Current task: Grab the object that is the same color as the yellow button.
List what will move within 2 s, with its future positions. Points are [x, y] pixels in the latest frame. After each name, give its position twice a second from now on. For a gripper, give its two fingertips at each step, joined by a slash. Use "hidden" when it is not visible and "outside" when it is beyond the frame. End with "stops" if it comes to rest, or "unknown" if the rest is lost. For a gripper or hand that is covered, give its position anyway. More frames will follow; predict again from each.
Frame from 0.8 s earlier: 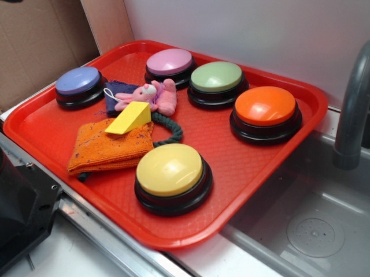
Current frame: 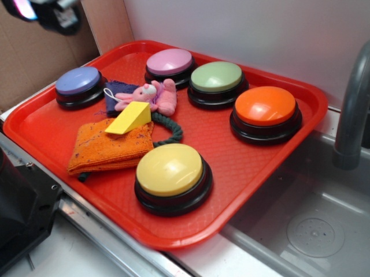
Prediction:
robot's right gripper: [38, 22]/[69, 30] [102, 71]/[139, 76] [120, 105]/[159, 110] [120, 122]/[158, 128] [126, 123]/[154, 128]

